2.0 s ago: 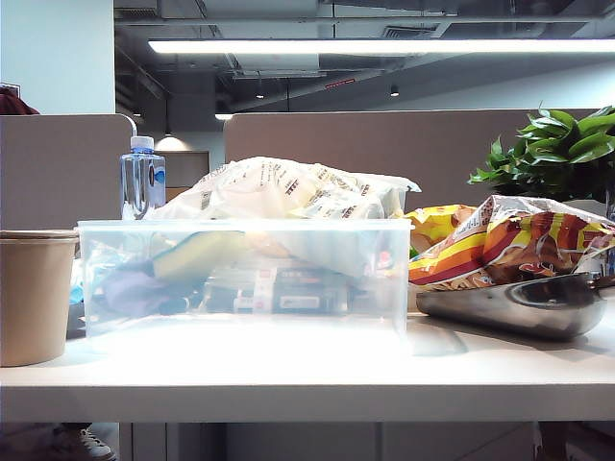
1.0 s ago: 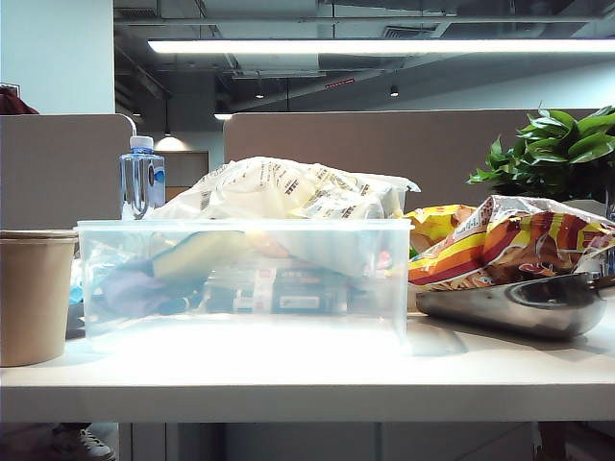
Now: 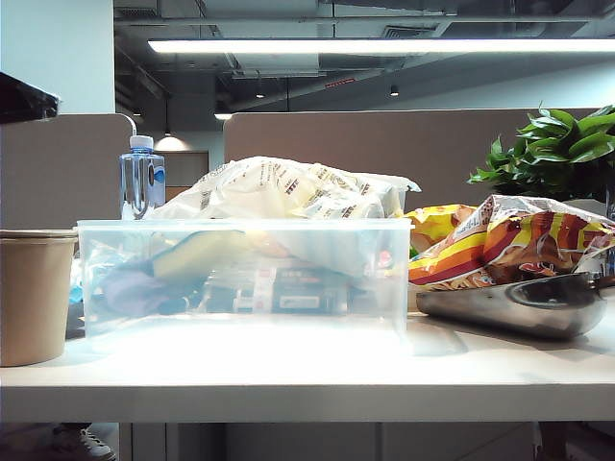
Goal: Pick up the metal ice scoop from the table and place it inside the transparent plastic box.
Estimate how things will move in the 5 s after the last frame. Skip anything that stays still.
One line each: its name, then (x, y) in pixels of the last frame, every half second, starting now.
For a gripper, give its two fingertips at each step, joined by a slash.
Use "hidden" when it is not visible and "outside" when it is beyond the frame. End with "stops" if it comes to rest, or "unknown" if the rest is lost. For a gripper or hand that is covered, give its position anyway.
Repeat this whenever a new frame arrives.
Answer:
metal ice scoop: (544, 303) (544, 303) (544, 303) (544, 303) (544, 303) (544, 303) (560, 304) (589, 310) (593, 322) stops
red and yellow striped snack bag: (515, 247) (515, 247) (515, 247) (515, 247) (515, 247) (515, 247) (531, 245) (555, 246) (546, 266) stops
robot's right gripper: outside outside (612, 44)/outside (613, 161)/outside outside outside outside outside outside outside outside

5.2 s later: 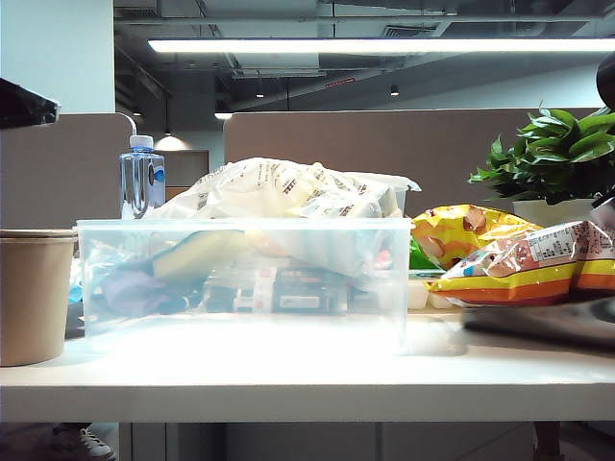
metal ice scoop: (596, 318) (608, 257) (611, 208) (601, 164) (531, 122) (410, 135) (312, 175) (279, 203) (262, 232) (237, 291) (236, 291)
red and yellow striped snack bag: (543, 267) (558, 240) (533, 250) (508, 283) (525, 293) stops
yellow chip bag: (480, 242) (485, 232) (490, 224) (495, 227) (502, 234) stops
robot's right gripper: outside outside outside outside outside (478, 155)/(486, 159) (411, 183)/(415, 183) (375, 188)/(375, 183) (368, 216)/(367, 209) (366, 213)/(366, 193) (377, 139)/(378, 137)

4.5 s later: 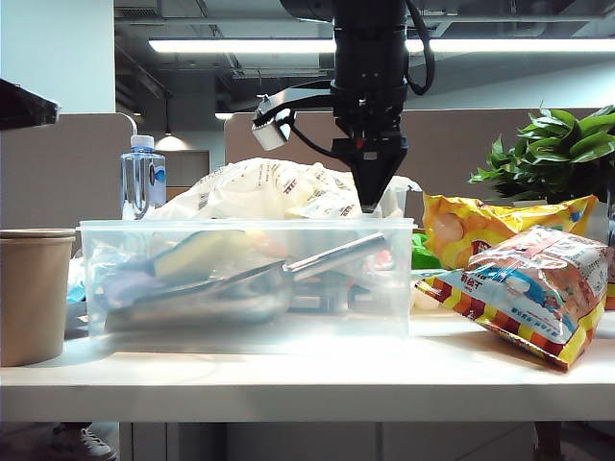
robot's left gripper: (55, 114)/(55, 114) (51, 115)/(51, 115) outside outside stops
robot's right gripper: (366, 212)/(366, 193) (377, 138)/(378, 137) outside outside outside outside outside outside outside outside outside

